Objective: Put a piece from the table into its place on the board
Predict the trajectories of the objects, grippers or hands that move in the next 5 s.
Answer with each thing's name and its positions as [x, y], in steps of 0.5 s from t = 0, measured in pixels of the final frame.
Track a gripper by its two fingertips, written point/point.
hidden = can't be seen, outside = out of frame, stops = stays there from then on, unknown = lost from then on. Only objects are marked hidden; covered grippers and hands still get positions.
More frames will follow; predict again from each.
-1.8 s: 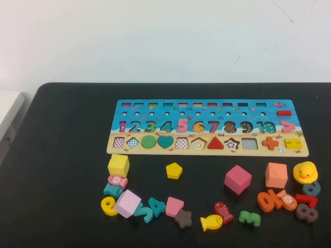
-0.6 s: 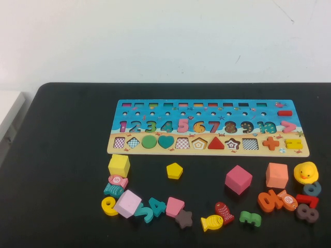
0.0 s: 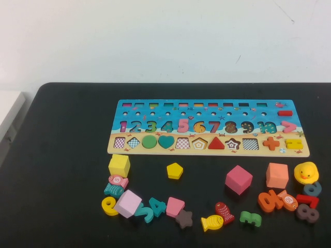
yellow pentagon piece: [175, 171] [175, 171] [175, 171] [175, 171] [175, 171] [175, 171] [179, 166] [190, 155] [200, 145] [203, 142] [202, 142]
robot's left gripper: outside outside [40, 163]/[40, 163] [164, 150]/[164, 150] [178, 166]/[195, 173] [176, 165]/[196, 174] [179, 163]/[193, 169] [201, 118]/[215, 123] [205, 138]/[218, 143] [207, 136]/[220, 141] [205, 135]/[218, 140]

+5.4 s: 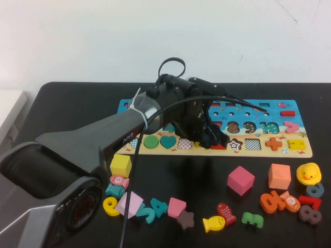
robot's left gripper: [205, 135]/[219, 141] [202, 135]/[221, 142] [210, 129]/[211, 130] [205, 135]/[205, 135] [202, 121]/[202, 121] outside [69, 118]/[69, 118] [30, 232]/[30, 232] outside outside outside

